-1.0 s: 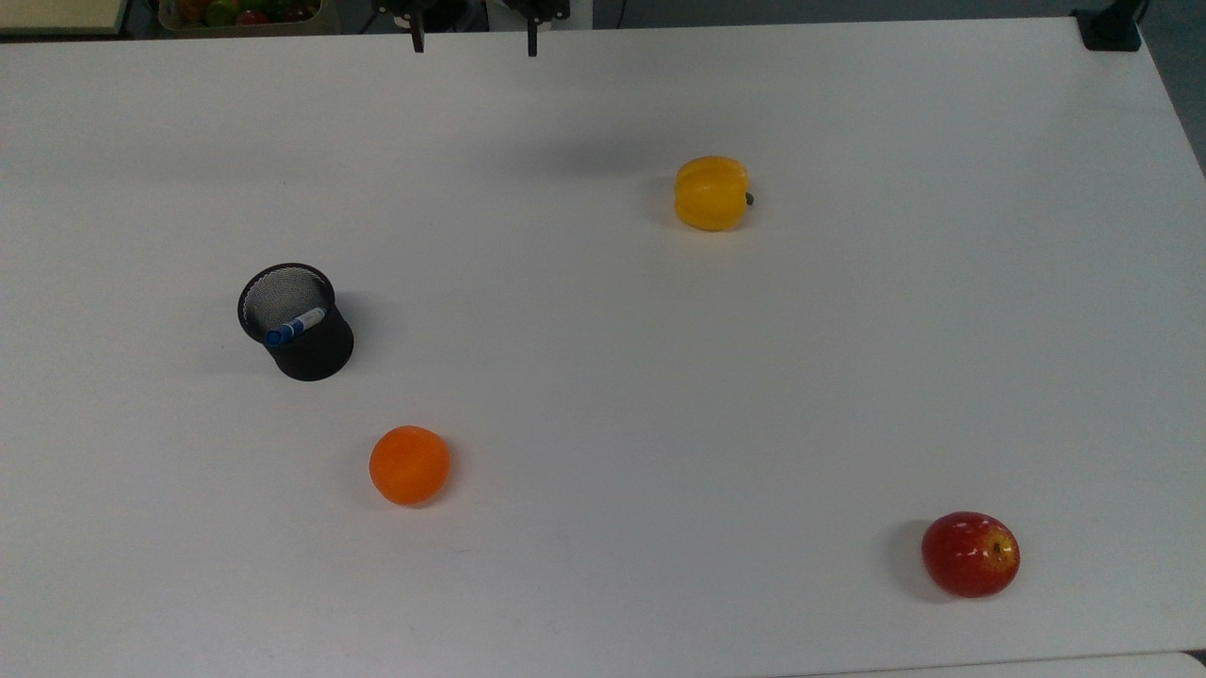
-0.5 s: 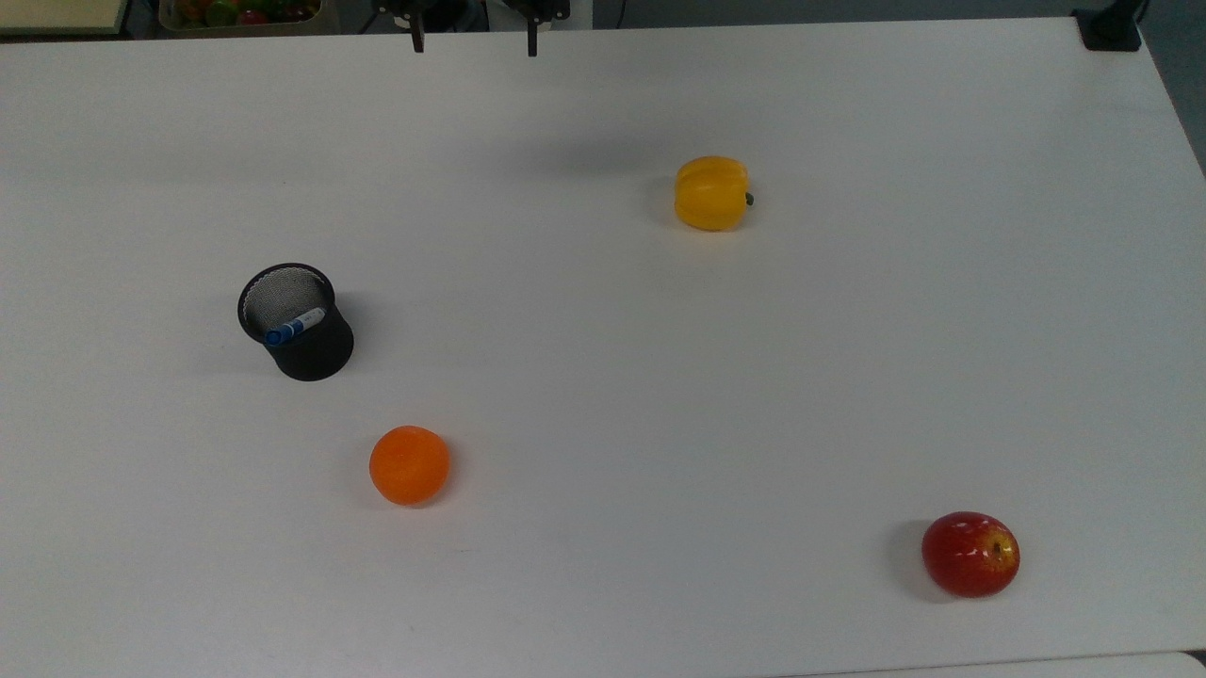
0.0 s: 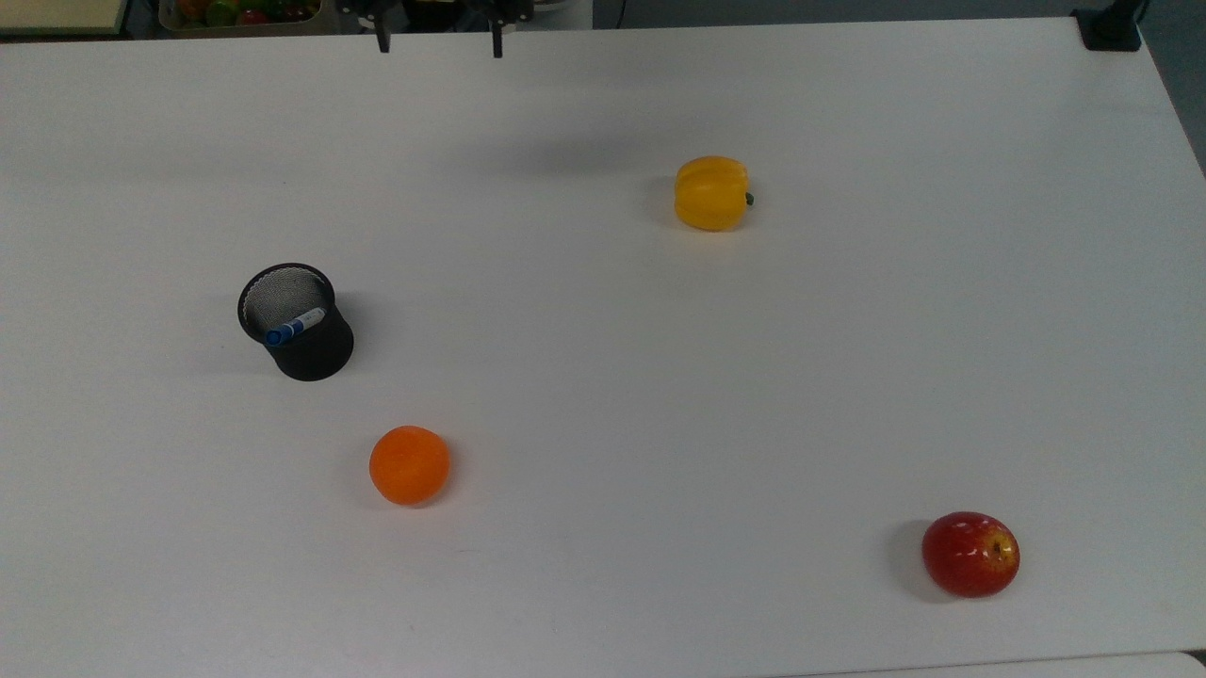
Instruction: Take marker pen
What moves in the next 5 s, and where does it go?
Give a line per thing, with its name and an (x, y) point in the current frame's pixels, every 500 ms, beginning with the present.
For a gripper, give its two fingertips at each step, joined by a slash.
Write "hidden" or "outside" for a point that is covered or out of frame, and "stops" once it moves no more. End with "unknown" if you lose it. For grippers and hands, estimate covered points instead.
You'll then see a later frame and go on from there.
blue and white marker pen: (296, 326) (296, 326) (296, 326) (296, 326) (296, 326) (295, 326) (283, 320) (257, 299) (278, 248) (441, 202) (557, 173)
gripper: (392, 50)/(493, 54) (266, 84)/(368, 95) (208, 212)/(308, 228) (217, 299)/(307, 314) (251, 348)/(302, 358) (262, 353)/(292, 360) (263, 355)/(281, 359) (217, 317)/(237, 321) (224, 273)/(244, 278) (429, 241)/(448, 244) (554, 205)/(572, 207)

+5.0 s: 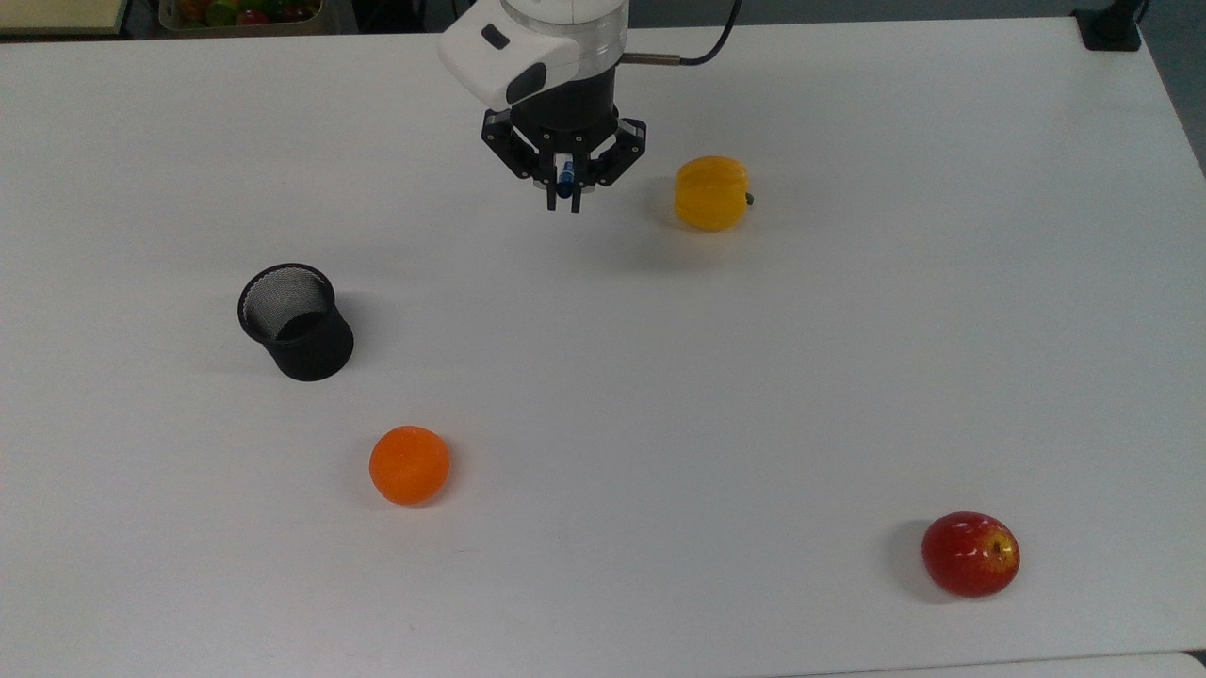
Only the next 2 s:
blue and white marker pen: (565, 171) (583, 212) (578, 256) (570, 264) (569, 264)
gripper: (556, 206)/(574, 208) (577, 246)/(593, 247) (562, 254)/(616, 258) (544, 243)/(633, 249) (465, 102)/(565, 107)

